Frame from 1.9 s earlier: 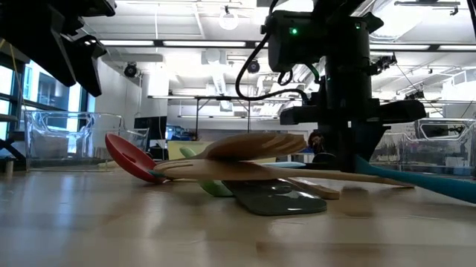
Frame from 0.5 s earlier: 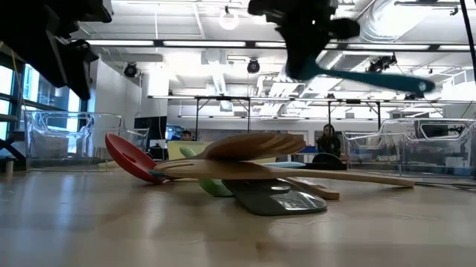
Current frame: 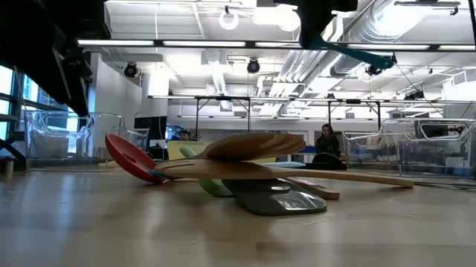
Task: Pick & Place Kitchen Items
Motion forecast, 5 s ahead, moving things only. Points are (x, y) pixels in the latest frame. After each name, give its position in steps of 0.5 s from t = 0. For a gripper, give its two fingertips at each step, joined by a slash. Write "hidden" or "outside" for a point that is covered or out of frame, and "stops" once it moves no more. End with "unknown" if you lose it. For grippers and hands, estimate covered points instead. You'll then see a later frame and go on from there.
teal silicone spatula: (350, 53) (368, 65) (394, 99) (407, 114) (403, 132) (395, 151) (387, 171) stops
robot's left gripper: (86, 115)/(68, 103) (90, 114)/(72, 100) (97, 112)/(81, 101) (101, 110)/(87, 100) (106, 106)/(94, 94) (110, 105)/(99, 93) (110, 105)/(99, 93) (137, 65)/(119, 46) (168, 5)/outside (204, 9)/(173, 7) (211, 105)/(170, 104)
robot's right gripper: (311, 47)/(312, 47) (335, 65)/(336, 65) (355, 108)/(356, 107) (370, 126)/(371, 125) (364, 128)/(364, 128) (360, 129)/(361, 128) (352, 130)/(362, 128) (334, 111)/(345, 112) (300, 24)/(303, 38) outside outside

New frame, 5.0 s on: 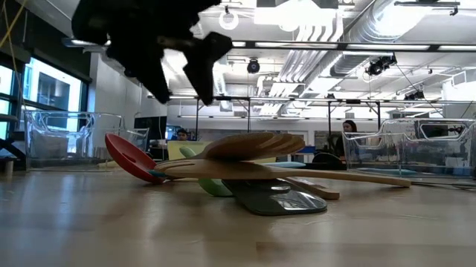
robot's left gripper: (211, 105)/(170, 104) (212, 112)/(168, 108) (213, 117)/(169, 115) (211, 136)/(165, 134) (218, 136)/(176, 133) (219, 147)/(174, 145) (216, 151)/(171, 149) (218, 156)/(174, 153) (219, 156)/(177, 154) (219, 156)/(176, 154) (219, 162)/(176, 159)

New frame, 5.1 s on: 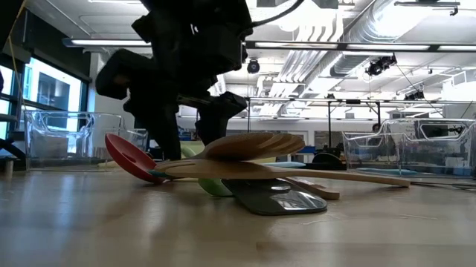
wooden spoon: (238, 150) (239, 151) (235, 154) (232, 153) (229, 152) (226, 149) (212, 122) (208, 83) (212, 73) (213, 108) (217, 127)
wooden salad fork: (269, 173) (269, 173) (263, 174) stops
red spoon: (140, 161) (140, 161) (138, 162) (134, 162) (131, 162) stops
light green spatula: (209, 178) (209, 179) (202, 180) stops
robot's left gripper: (219, 162)/(179, 160) (217, 174)/(179, 173) (208, 172)/(193, 172) (206, 172)/(193, 172) (204, 169)/(191, 169) (205, 163)/(193, 163) (207, 125)/(198, 126) (206, 81)/(203, 84) (213, 81)/(213, 83) (215, 112)/(212, 114) (219, 129)/(215, 131)

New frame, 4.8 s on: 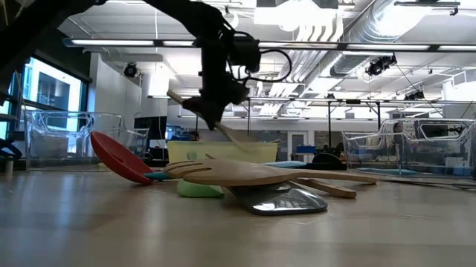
wooden spoon: (214, 125) (221, 131) (224, 140) (223, 149) (219, 154) stops
robot's left gripper: (217, 126)/(213, 129) (228, 132)/(224, 134) (228, 145)/(225, 147) (232, 145)/(225, 150) (232, 133)/(225, 139) (239, 95)/(232, 97) (225, 46)/(218, 35) (209, 0)/outside outside outside outside
robot's right gripper: outside outside outside outside outside outside outside outside outside outside (429, 74)/(380, 83)

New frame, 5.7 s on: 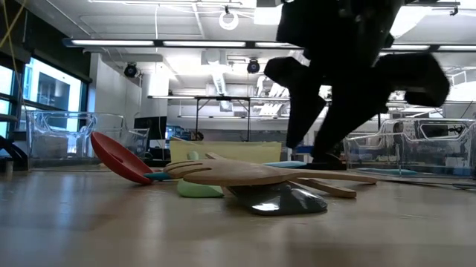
wooden salad fork: (260, 174) (260, 174) (259, 173) (257, 173) (255, 174) (255, 175) (257, 175) (262, 175) (265, 172) (266, 167) (283, 133)
robot's right gripper: (312, 155)/(292, 147) (309, 151)/(286, 144) (315, 171)/(290, 163) (306, 177)/(283, 167) (304, 177)/(281, 166) (301, 176)/(279, 168) (306, 205)/(283, 194) (308, 210)/(289, 201) (307, 210)/(296, 204) (302, 188)/(292, 184) (315, 161)/(303, 156)

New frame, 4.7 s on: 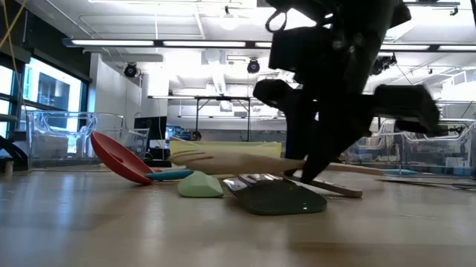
wooden salad fork: (266, 165) (295, 112) (357, 40) hidden hidden hidden hidden hidden hidden hidden hidden
robot's right gripper: (303, 180)/(293, 176) (320, 137)/(308, 132) (356, 66)/(344, 63) outside outside outside outside outside outside outside outside

